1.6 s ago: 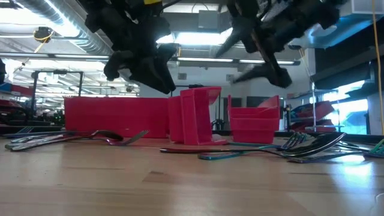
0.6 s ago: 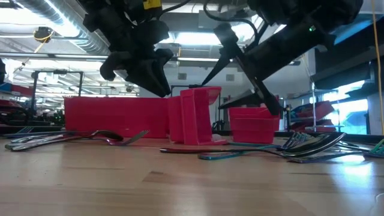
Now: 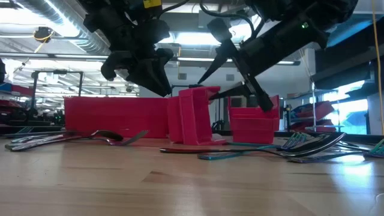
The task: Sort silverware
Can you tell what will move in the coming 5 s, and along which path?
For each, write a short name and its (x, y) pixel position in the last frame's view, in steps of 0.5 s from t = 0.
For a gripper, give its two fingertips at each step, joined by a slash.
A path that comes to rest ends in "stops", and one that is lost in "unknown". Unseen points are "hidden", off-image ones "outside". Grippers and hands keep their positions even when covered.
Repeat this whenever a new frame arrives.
red plastic bin: (194, 116) (198, 114) (201, 111) (201, 100) (208, 75) (208, 79) (207, 83) (204, 93) (206, 107) (210, 116) (211, 119)
red plastic bin: (119, 118) (116, 117) (113, 117) (113, 117) (113, 117) (111, 117) (109, 117) (104, 117) (100, 116) stops
red plastic bin: (254, 121) (255, 121) (256, 121) (260, 121) (265, 121) stops
robot's left gripper: (171, 94)/(167, 95) (179, 87)/(177, 88) (183, 83)/(180, 84) (177, 87)/(176, 89) (178, 82)/(176, 84) (172, 88)/(170, 90) (176, 87)/(175, 88) (177, 89)/(176, 90) (177, 89)/(176, 90) (176, 90)/(175, 90) (171, 90)/(171, 91)
robot's right gripper: (199, 85)/(208, 98) (204, 93)/(205, 94) (207, 87)/(207, 87) (202, 73)/(202, 73) (211, 41)/(211, 41) (205, 40)/(205, 40) (205, 41)/(205, 41) (195, 62)/(195, 62) (203, 82)/(203, 82) (199, 91)/(201, 91) (197, 72)/(207, 73)

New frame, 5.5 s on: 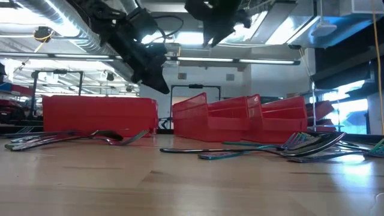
robot's right gripper: (204, 47)/(209, 48) (199, 64)/(199, 64) (189, 92)/(189, 92) (197, 104)/(197, 104) (206, 107)/(206, 107) (214, 104)/(214, 104) (229, 83)/(229, 83) (286, 81)/(286, 81) (290, 96)/(290, 96) (296, 97)/(296, 97) (296, 104)/(296, 104)

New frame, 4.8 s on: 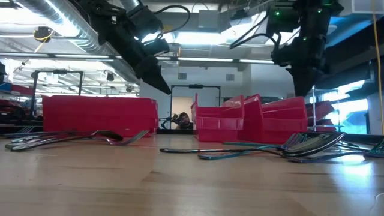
iridescent fork: (343, 154) (343, 154) (343, 154) (343, 154) (343, 154) (343, 154) (343, 154) (343, 154) (343, 154) (340, 153) (333, 153)
robot's left gripper: (170, 94)/(170, 94) (170, 94)/(170, 94) (178, 83)/(176, 83) (191, 45)/(191, 45) (208, 17)/(208, 17) (199, 86)/(199, 86) (201, 92)/(201, 92) (203, 93)/(203, 93) (202, 94)/(202, 94) (199, 97)/(199, 97) (196, 101)/(196, 101)
robot's right gripper: (298, 100)/(298, 100) (286, 103)/(286, 103) (301, 78)/(302, 78) (287, 47)/(296, 54) (332, 48)/(335, 65) (360, 80)/(363, 95) (347, 111)/(362, 127) (331, 117)/(346, 132) (326, 132)/(343, 148) (314, 137)/(331, 153) (308, 137)/(324, 152)

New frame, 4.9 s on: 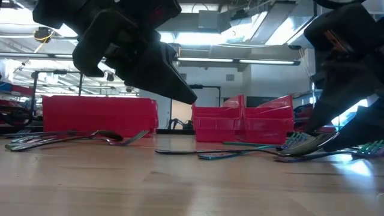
dark metal spoon: (251, 150) (250, 150) (243, 148) (239, 136) (253, 108) (270, 87) (265, 76) (261, 65) (255, 60) stops
robot's left gripper: (196, 101)/(196, 101) (196, 101)/(196, 101) (201, 95)/(201, 95) (221, 62)/(230, 44) (215, 67)/(223, 31) (204, 76)/(210, 41) (205, 88)/(218, 61) (214, 77)/(228, 49) (210, 64)/(227, 37) (214, 76)/(233, 49) (225, 70)/(243, 40)
robot's right gripper: (307, 135)/(322, 151) (310, 142)/(319, 150) (313, 147)/(313, 147) (313, 128)/(313, 128) (317, 97)/(317, 97) (329, 68)/(329, 68) (322, 55)/(322, 55) (320, 54)/(320, 54) (311, 51)/(311, 51) (305, 49)/(305, 49) (310, 49)/(310, 49)

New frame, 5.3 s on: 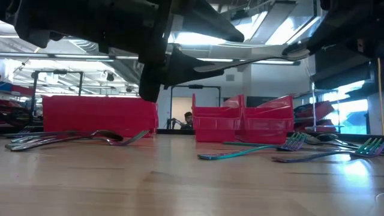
dark metal spoon: (255, 60) (254, 59) (254, 55) (255, 52) (255, 53) (255, 55) (251, 51) (245, 43) (239, 33) (234, 19) (222, 20)
robot's left gripper: (226, 70)/(244, 40) (227, 71)/(245, 41) (233, 65)/(239, 55) (239, 65)/(240, 64) (239, 67)/(239, 66) (238, 69)/(238, 69) (236, 69)/(236, 69) (237, 56)/(237, 56) (228, 27)/(228, 27) (223, 20)/(223, 20) (219, 27)/(219, 27)
robot's right gripper: (309, 49)/(309, 49) (307, 48)/(307, 48) (306, 46)/(306, 46) (304, 42)/(304, 44) (306, 41)/(307, 44) (309, 38)/(310, 42) (309, 25)/(311, 41) (302, 1)/(304, 22) outside/(303, 18) outside/(299, 7) outside

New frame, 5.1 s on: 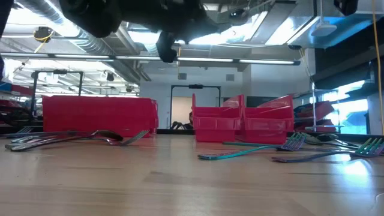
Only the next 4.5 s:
dark metal spoon: (220, 22) (208, 33) (201, 46) (211, 68) (208, 96) (212, 102) (211, 105) (207, 110) hidden hidden
robot's left gripper: (218, 29)/(218, 29) (201, 48)/(201, 48) (198, 54)/(198, 54) (209, 74)/(209, 74) (207, 94)/(207, 94) (209, 96)/(209, 96) (210, 97)/(210, 97) (204, 101)/(210, 99) (209, 89)/(225, 85) (217, 61)/(231, 61)
robot's right gripper: outside outside outside outside outside outside outside outside outside (309, 13)/(306, 26)

